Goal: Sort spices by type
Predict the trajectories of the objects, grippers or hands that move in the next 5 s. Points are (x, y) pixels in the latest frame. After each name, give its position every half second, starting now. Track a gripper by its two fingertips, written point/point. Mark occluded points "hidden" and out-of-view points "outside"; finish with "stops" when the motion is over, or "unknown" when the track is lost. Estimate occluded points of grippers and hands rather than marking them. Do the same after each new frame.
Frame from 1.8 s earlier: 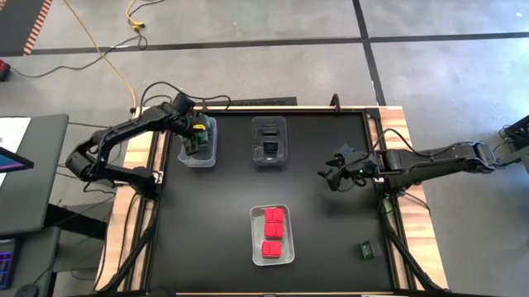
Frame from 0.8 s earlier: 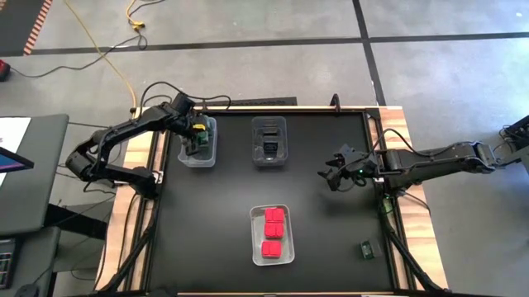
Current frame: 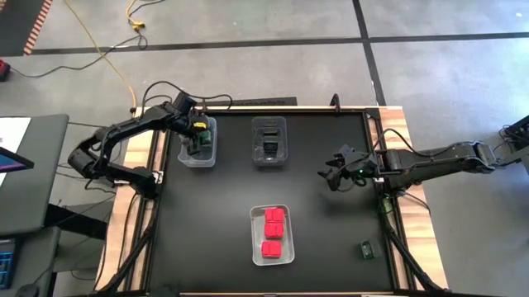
robot's left gripper: (208, 134)/(208, 143) (207, 132)/(208, 141) (207, 132)/(207, 141) (206, 132)/(206, 142) (207, 132)/(207, 142) (205, 131)/(205, 141) (206, 130)/(206, 142) (208, 131)/(208, 143) (207, 129)/(207, 141) (200, 119)/(203, 131) (207, 125)/(211, 137)

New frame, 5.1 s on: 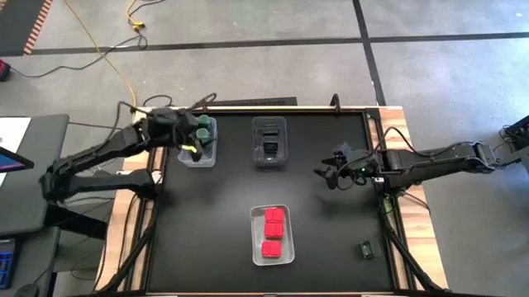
robot's left gripper: (211, 126)/(216, 139) (234, 160)/(237, 174) (245, 182)/(243, 197) (237, 193)/(233, 207) (230, 198)/(223, 212) (228, 203)/(221, 216) (227, 207)/(219, 220) stops
robot's right gripper: (313, 171)/(321, 162) (310, 165)/(319, 156) (299, 159)/(306, 145) (303, 164)/(315, 152) (321, 194)/(336, 186) (351, 221)/(369, 217) (368, 238)/(386, 233) (370, 242)/(386, 233) (378, 252)/(384, 235) (394, 254)/(380, 236) (388, 249)/(369, 248)

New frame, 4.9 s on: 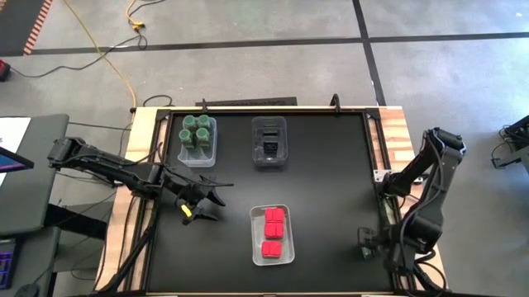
dark green spice tin: (369, 249) (369, 249) (369, 249) (367, 248) (360, 238) (336, 214) (300, 173) (278, 149) (268, 144) hidden hidden
robot's right gripper: (390, 249)/(371, 245) (384, 249)/(367, 250) (386, 247)/(369, 249) (381, 247)/(370, 248) (376, 239)/(367, 236) (348, 218)/(347, 209) (304, 184)/(305, 175) (277, 152)/(278, 144) (275, 154)/(275, 146) stops

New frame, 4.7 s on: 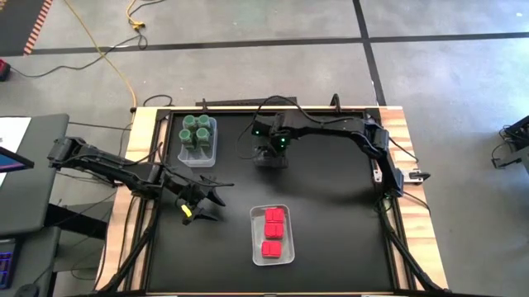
robot's left gripper: (225, 208)/(218, 221) (225, 208)/(218, 221) (225, 208)/(218, 221) (225, 208)/(218, 221) (225, 208)/(218, 221) (225, 208)/(218, 221) (225, 208)/(218, 221) (225, 208)/(218, 221) (225, 208)/(218, 221) (231, 180)/(231, 194) (231, 177)/(232, 191)
robot's right gripper: (274, 154)/(274, 147) (275, 158)/(275, 151) (273, 158)/(273, 150) (272, 158)/(272, 150) (271, 158)/(271, 149) (271, 158)/(271, 149) (271, 157)/(272, 145) (275, 150)/(278, 138) (308, 176)/(312, 163) (324, 200)/(325, 188) (315, 191)/(315, 179)

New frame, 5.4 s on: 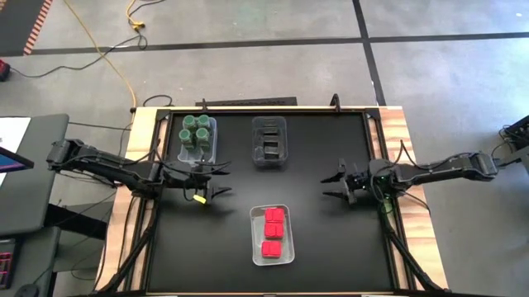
robot's left gripper: (231, 174)/(232, 189) (231, 174)/(232, 188) (231, 174)/(232, 188) (232, 175)/(232, 189) (223, 173)/(222, 187) (213, 172)/(213, 185) (208, 170)/(208, 184) stops
robot's right gripper: (323, 193)/(320, 181) (334, 188)/(329, 176) (336, 189)/(332, 177) (335, 191)/(331, 178) (335, 191)/(331, 178) (335, 190)/(331, 178) (335, 190)/(331, 178) (335, 190)/(331, 178) (334, 192)/(330, 178) (328, 190)/(326, 177) (326, 187)/(325, 175)

